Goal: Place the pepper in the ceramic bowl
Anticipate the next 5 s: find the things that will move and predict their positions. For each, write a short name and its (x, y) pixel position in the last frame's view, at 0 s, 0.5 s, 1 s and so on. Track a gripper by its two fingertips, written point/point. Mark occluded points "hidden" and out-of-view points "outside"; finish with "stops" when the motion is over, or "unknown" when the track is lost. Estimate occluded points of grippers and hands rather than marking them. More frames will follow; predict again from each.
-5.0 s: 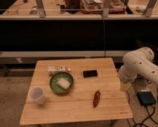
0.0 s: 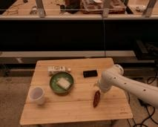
robot's right gripper: (102, 96)/(93, 85) (102, 96)/(93, 85) (101, 96)/(93, 85) (101, 97)/(92, 85) (100, 97)/(92, 86) (100, 97)/(92, 86) (99, 98)/(92, 86) (99, 98)/(91, 86) (99, 98)/(91, 86) (103, 97)/(93, 86) (100, 97)/(91, 86)

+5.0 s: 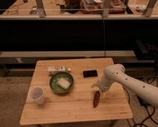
dark red pepper: (97, 99) (96, 99) (95, 98) (95, 98) (94, 98) (94, 98) (93, 98) (92, 97) (92, 97) stops
robot's right gripper: (100, 97)/(91, 86) (99, 97)/(91, 86) (99, 98)/(90, 87) (99, 98)/(90, 87) (98, 98)/(90, 87) (99, 99)/(88, 90) (99, 99)/(88, 93) (96, 99)/(86, 93) (92, 97)/(82, 90) (93, 98)/(80, 88) (103, 99)/(91, 85)

